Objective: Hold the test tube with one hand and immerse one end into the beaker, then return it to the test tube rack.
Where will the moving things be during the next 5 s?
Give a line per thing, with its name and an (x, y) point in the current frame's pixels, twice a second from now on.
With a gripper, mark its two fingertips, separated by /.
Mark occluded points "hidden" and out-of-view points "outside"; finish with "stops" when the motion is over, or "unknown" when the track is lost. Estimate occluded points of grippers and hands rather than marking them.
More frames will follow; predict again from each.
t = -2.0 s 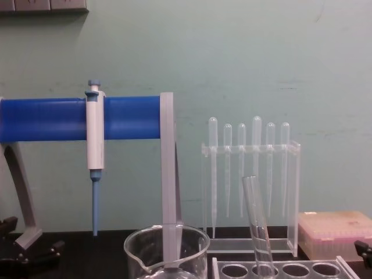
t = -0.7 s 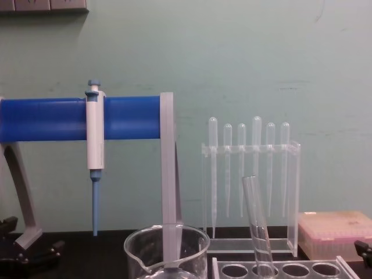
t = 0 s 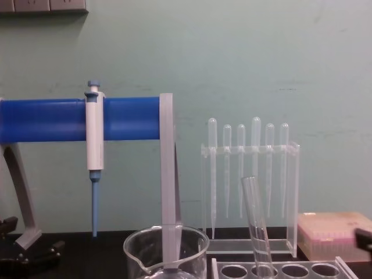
glass test tube: (263, 255) (263, 255) (263, 255) (263, 255) (264, 234) (267, 199) (269, 169) stops
robot's right gripper: (365, 239)/outside (270, 241)/(304, 217) (240, 224)/(273, 210) (237, 216)/(258, 207) (244, 210)/(252, 206) (254, 171)/(262, 167) (257, 121)/(266, 119) stops

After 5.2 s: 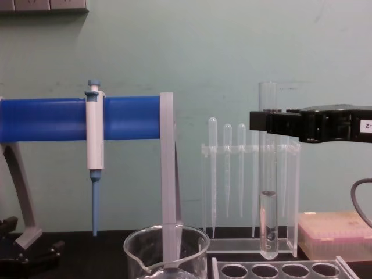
glass test tube: (269, 171) (269, 171) (269, 171) (268, 170) (264, 164) (261, 158) (231, 145) (180, 149) (168, 195) (168, 234) (169, 239)
robot's right gripper: (257, 123)/(265, 120) (257, 123)/(265, 120) (257, 123)/(265, 120) (257, 123)/(265, 120) (257, 123)/(265, 120) (257, 123)/(265, 120) (221, 90)/(230, 88) (162, 96)/(173, 94) (153, 145)/(163, 141) (152, 193)/(162, 188) (157, 198)/(167, 194)

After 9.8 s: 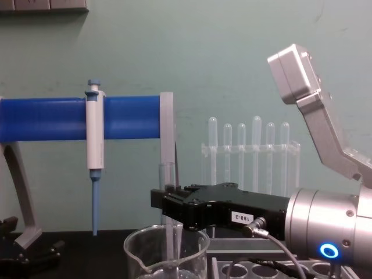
glass test tube: (170, 239) (170, 239) (170, 239) (170, 239) (170, 239) (170, 239) (170, 239) (170, 239) (170, 239) (170, 237) (169, 206)
robot's right gripper: (157, 198)/(167, 194) (157, 198)/(167, 194) (157, 198)/(167, 194) (157, 198)/(167, 194) (157, 198)/(167, 194) (157, 198)/(167, 194) (157, 198)/(167, 194) (157, 198)/(167, 194) (157, 198)/(167, 194) (157, 198)/(167, 194) (151, 167)/(161, 163)

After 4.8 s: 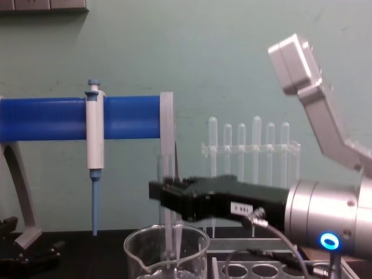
glass test tube: (169, 234) (169, 163) (218, 129) (243, 148) (263, 182) (269, 201) (266, 215) (265, 231) (263, 242) (258, 250) (256, 255)
robot's right gripper: (156, 192)/(166, 188) (153, 113)/(164, 110) (199, 66)/(210, 64) (254, 112)/(264, 109) (257, 141)/(267, 138) (257, 154)/(267, 151) (254, 170)/(263, 166) (251, 188)/(261, 184) (247, 207)/(256, 201) (240, 227)/(263, 212) (335, 266)/outside

